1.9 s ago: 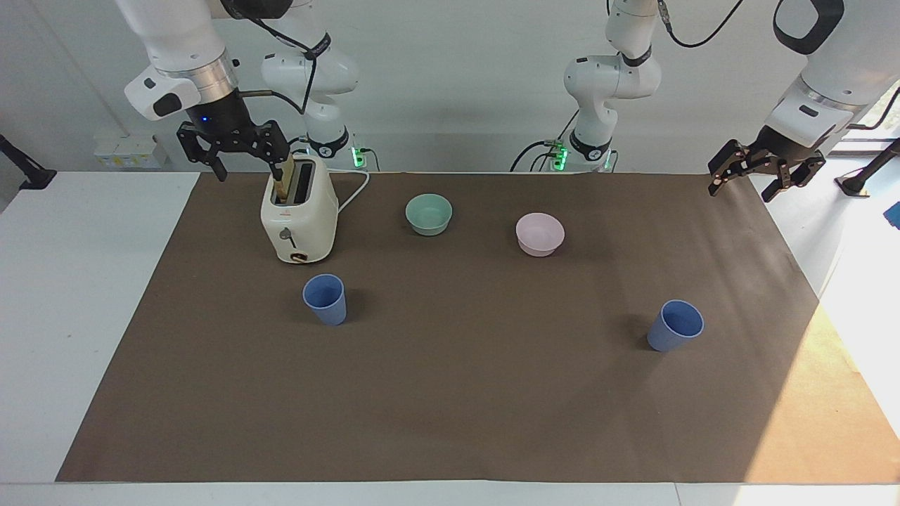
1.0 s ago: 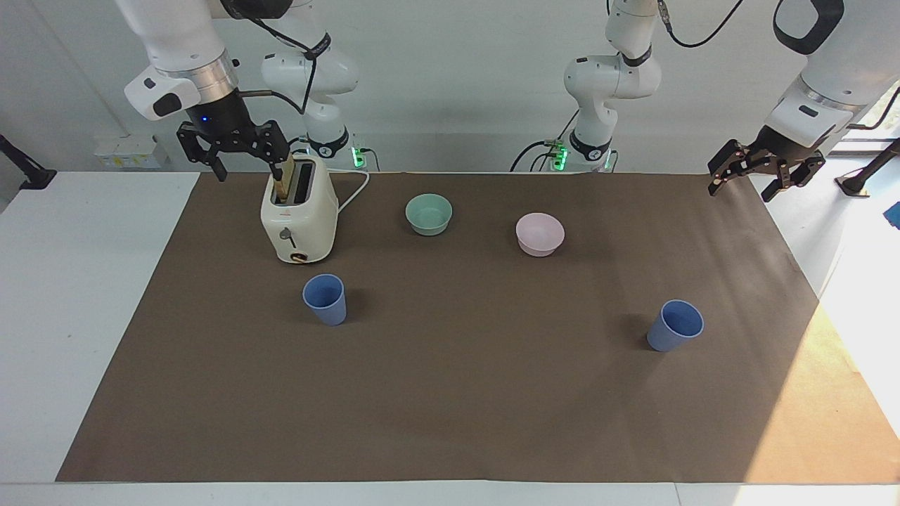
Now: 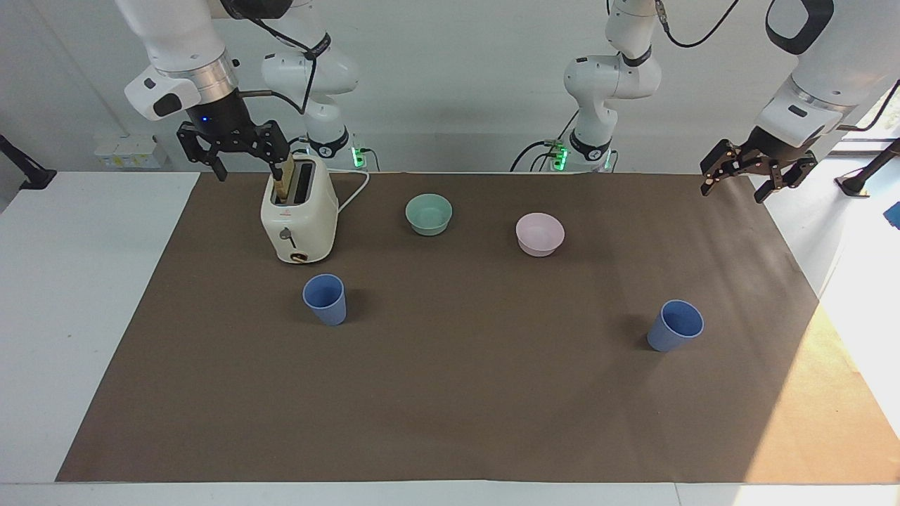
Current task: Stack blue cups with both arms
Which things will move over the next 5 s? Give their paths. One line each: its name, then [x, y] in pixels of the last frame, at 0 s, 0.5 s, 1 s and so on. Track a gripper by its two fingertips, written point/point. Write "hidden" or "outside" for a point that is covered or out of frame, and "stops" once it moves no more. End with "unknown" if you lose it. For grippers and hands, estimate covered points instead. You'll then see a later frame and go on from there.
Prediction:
robot's left gripper: [707, 192]/[758, 198] [708, 192]/[758, 198] [713, 198]/[764, 204] [715, 211]/[766, 216] [713, 232]/[765, 236] [718, 266]/[769, 269] [719, 290]/[768, 292] [704, 318]/[748, 319] [687, 320]/[727, 321] [692, 325]/[698, 325] [695, 324]/[696, 324]

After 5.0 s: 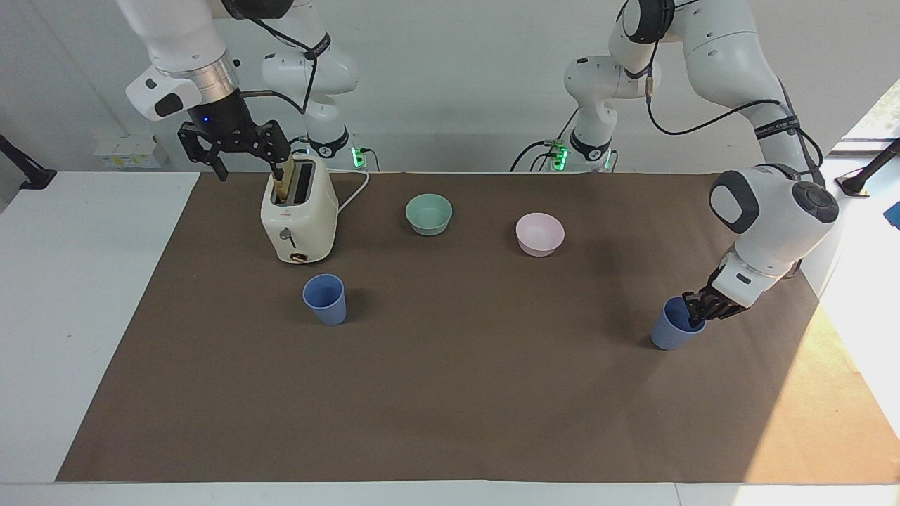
blue cup: [678, 323] [645, 313] [564, 304] [511, 298] [496, 294] stops
robot's left gripper: [695, 324]/[696, 324] [662, 314]/[664, 314] [578, 304]/[579, 303] [520, 296]/[522, 296] [503, 290]/[510, 289] [519, 289]/[556, 287] [617, 254]/[660, 257] [690, 234]/[736, 234] [715, 212]/[763, 212] stops
robot's right gripper: [227, 178]/[279, 177] [227, 178]/[279, 177] [227, 178]/[279, 177] [227, 178]/[279, 177] [227, 178]/[279, 177] [227, 178]/[279, 177] [227, 180]/[279, 179] [254, 221]/[301, 219] [280, 271]/[322, 270] [285, 291]/[325, 290] [300, 300]/[321, 299]

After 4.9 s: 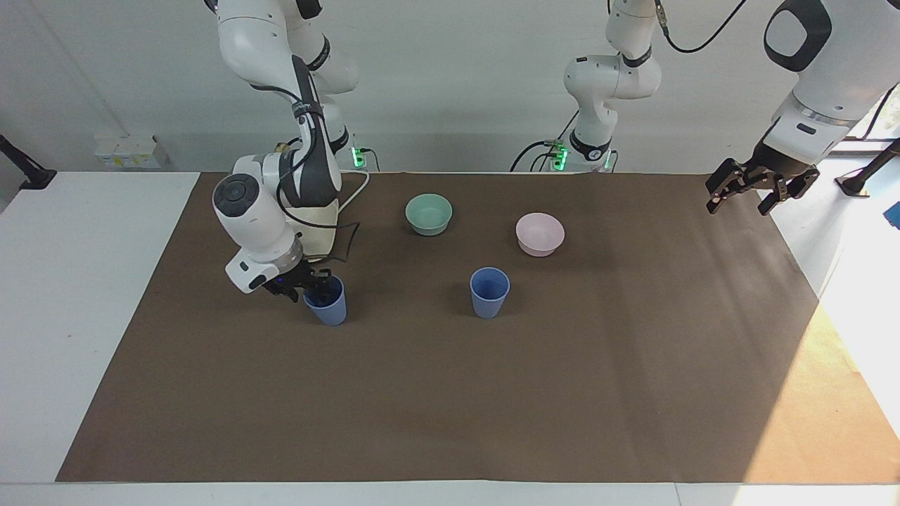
blue cup: [325, 299] [325, 298] [342, 285] [423, 255] [488, 238] [498, 255] [491, 263] [490, 279] [489, 287] stops
robot's right gripper: [297, 299]/[323, 299] [310, 301]/[311, 301] [313, 284]/[315, 284] [385, 256]/[387, 256] [481, 229]/[483, 229] [478, 254]/[479, 254] [470, 262]/[472, 262] [469, 267]/[477, 267] [444, 265]/[485, 268] [354, 250]/[402, 252] [266, 224]/[319, 222]

